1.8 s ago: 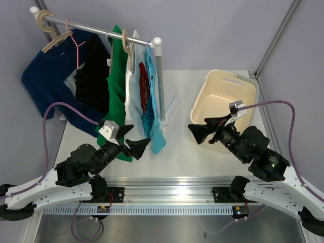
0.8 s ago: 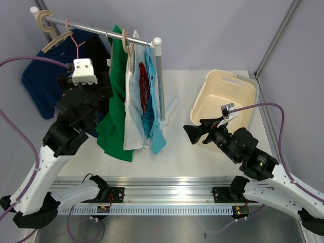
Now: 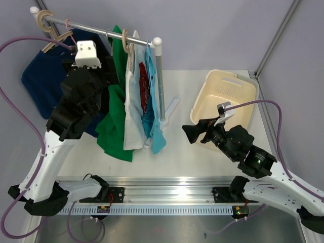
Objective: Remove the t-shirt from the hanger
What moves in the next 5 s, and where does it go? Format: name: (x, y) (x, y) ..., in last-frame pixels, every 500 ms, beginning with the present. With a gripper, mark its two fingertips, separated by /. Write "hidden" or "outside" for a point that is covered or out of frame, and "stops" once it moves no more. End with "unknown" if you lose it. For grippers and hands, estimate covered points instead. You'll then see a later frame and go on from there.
black t-shirt: (93, 77) (93, 77) (93, 77) (94, 77) (94, 76) (94, 76) (92, 75) (84, 89) (76, 97) (81, 119) (88, 126)
pink wire hanger: (83, 53) (83, 53) (83, 53) (83, 53) (81, 50) (79, 47) (76, 45) (61, 68) (50, 72) (67, 74) (81, 84)
robot's left gripper: (84, 67)/(110, 65) (70, 72)/(90, 67) (79, 75)/(87, 73) (84, 73)/(84, 73) (81, 65)/(82, 65) (79, 64)/(79, 64) (75, 64)/(75, 64) (63, 88)/(63, 88) (51, 95)/(52, 95) (64, 100)/(65, 100) (76, 116)/(77, 116)
robot's right gripper: (184, 126)/(200, 120) (183, 126)/(200, 120) (181, 127)/(198, 121) (182, 126)/(199, 121) (183, 126)/(200, 121) (183, 126)/(200, 121) (183, 126)/(200, 121) (183, 126)/(199, 121) (182, 127)/(198, 121) (179, 129)/(195, 122) (178, 138)/(190, 124)

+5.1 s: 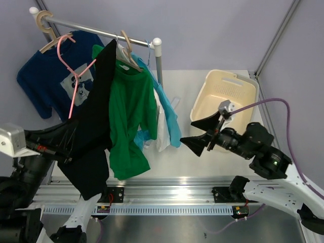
black t-shirt: (89, 128) (92, 134) (108, 142) (157, 152) (162, 150) (168, 161) (158, 166) (147, 145) (142, 143) (140, 145) (142, 143)
pink wire hanger: (84, 85) (70, 94) (94, 105) (143, 145) (164, 135) (181, 152) (159, 122) (147, 91) (140, 95) (128, 103) (122, 103)
robot's left gripper: (75, 119)/(76, 119) (59, 139)/(60, 139) (81, 149)/(81, 150) (113, 192)/(113, 194) (136, 179)/(137, 180) (180, 193)/(181, 194) (113, 134)/(113, 135) (105, 85)/(105, 85) (115, 119)/(115, 119) (105, 123)/(106, 123) (103, 123)/(103, 123)
robot's right gripper: (181, 138)/(192, 123) (213, 140)/(221, 120) (238, 140)/(244, 117) (260, 143)/(264, 117) (296, 149)/(297, 120) (244, 131)/(248, 103) (263, 137)/(267, 107) (248, 130)/(256, 104) (205, 116)/(216, 95) (198, 112)/(210, 92) (197, 111)/(209, 91)

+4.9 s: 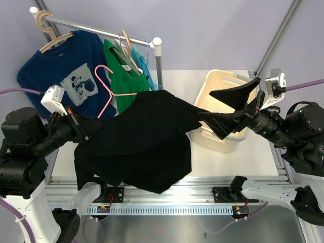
black t-shirt: (142, 142) (144, 145) (146, 147) (147, 151) (147, 153) (158, 148) (175, 145) (191, 150) (198, 155) (199, 161) (201, 159)
pink wire hanger: (121, 103) (127, 108) (132, 112) (136, 116) (137, 118) (170, 115) (196, 112) (206, 117) (212, 126) (213, 134) (217, 130)
robot's left gripper: (102, 122)/(102, 121) (104, 138)/(105, 138) (113, 134)/(113, 134) (116, 139)/(116, 139) (116, 141)/(116, 141) (111, 136)/(120, 147) (113, 114)/(121, 129) (139, 110)/(144, 124) (146, 121)/(150, 142) (147, 125)/(151, 143) (144, 135)/(147, 150)
robot's right gripper: (198, 111)/(209, 91) (175, 110)/(188, 92) (159, 107)/(173, 92) (126, 109)/(140, 96) (121, 111)/(126, 105) (138, 107)/(139, 106) (185, 88)/(185, 88) (190, 96)/(190, 96) (199, 108)/(200, 108) (197, 118)/(197, 117) (205, 110)/(206, 110)

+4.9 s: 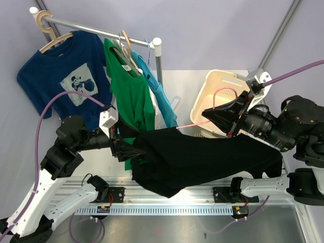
black t-shirt: (200, 159) (201, 158) (200, 152) (194, 151) (195, 169) (194, 174) stops
pink wire hanger: (216, 130) (224, 130) (252, 128) (239, 124) (197, 132) (172, 137) (159, 138) (155, 135) (134, 140) (115, 146) (102, 144)
robot's left gripper: (145, 135)/(147, 150) (146, 142)/(146, 143) (132, 131)/(132, 131) (133, 127)/(134, 128) (118, 122)/(129, 138) (143, 120)/(151, 135) (155, 134)/(155, 136) (153, 132)/(154, 132) (135, 131)/(136, 132) (113, 141)/(113, 141) (91, 148)/(91, 149)
robot's right gripper: (204, 111)/(205, 110) (211, 109)/(211, 109) (251, 106)/(251, 106) (244, 103)/(244, 103) (187, 110)/(188, 110) (163, 124)/(164, 123) (151, 123)/(152, 123) (148, 128)/(163, 112) (184, 128)/(201, 117) (193, 136)/(209, 126) (193, 137)/(208, 126)

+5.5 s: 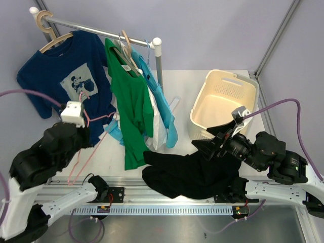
black t-shirt: (192, 174) (192, 174) (192, 174) (192, 174) (192, 174) (192, 174) (192, 174) (192, 174) (192, 174) (190, 171) (195, 156)
pink wire hanger: (91, 133) (97, 99) (99, 70) (98, 59) (103, 61) (108, 65) stops
robot's left gripper: (89, 129)/(90, 129) (95, 90)/(95, 89) (97, 67)/(98, 67) (95, 55)/(95, 55) (97, 58)/(102, 58) (89, 67)/(111, 67) (110, 111)/(128, 116) (118, 131)/(132, 138) (119, 135)/(133, 142) stops
robot's right gripper: (192, 140)/(206, 129) (186, 148)/(199, 134) (184, 152)/(195, 137) (181, 155)/(191, 140) (182, 156)/(192, 141) (182, 152)/(194, 138) (181, 146)/(197, 141) (175, 153)/(193, 150) (174, 159)/(191, 157) (180, 164)/(181, 164) (196, 140)/(196, 140)

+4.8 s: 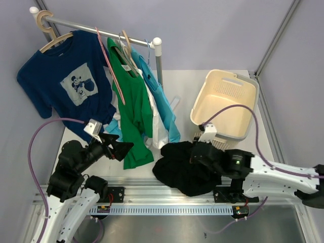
black t-shirt: (188, 169) (214, 118) (246, 72) (247, 54) (232, 80) (221, 116) stops
robot's left gripper: (119, 136)/(133, 143) (120, 136)/(133, 143) (120, 137)/(133, 145) (119, 138)/(132, 147) (120, 138)/(132, 148) (119, 138)/(132, 148) (119, 138)/(132, 148) (119, 138)/(132, 148) (113, 124)/(129, 129) (88, 71)/(113, 72) (57, 67)/(82, 61)
robot's right gripper: (188, 150)/(188, 150) (224, 95)/(224, 95) (275, 17)/(275, 17) (263, 0)/(263, 0) (236, 35)/(236, 35) (240, 98)/(240, 98) (223, 103)/(232, 111) (222, 79)/(236, 91) (184, 104)/(199, 106) (187, 124)/(198, 120) (189, 130)/(198, 123)

